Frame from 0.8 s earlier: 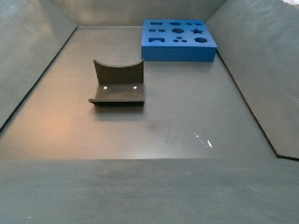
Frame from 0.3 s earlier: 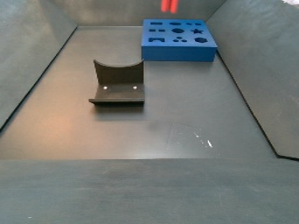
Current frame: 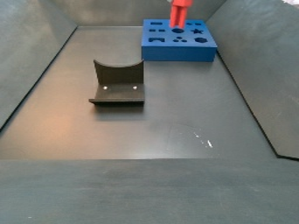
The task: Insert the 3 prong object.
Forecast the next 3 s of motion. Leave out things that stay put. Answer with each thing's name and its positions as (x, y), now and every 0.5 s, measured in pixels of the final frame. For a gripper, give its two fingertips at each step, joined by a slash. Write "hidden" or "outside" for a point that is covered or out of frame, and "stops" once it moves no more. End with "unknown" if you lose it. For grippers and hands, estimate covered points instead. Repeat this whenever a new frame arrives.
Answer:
red three-prong peg: (179, 11) (183, 17) (184, 21) (182, 21) (183, 21) (183, 25) (183, 29)
robot gripper: (170, 2)/(187, 0) (172, 15)/(190, 11) (174, 20)/(191, 15) (172, 19)/(189, 15) (173, 19)/(190, 15) (173, 25)/(190, 21) (173, 29)/(189, 25)

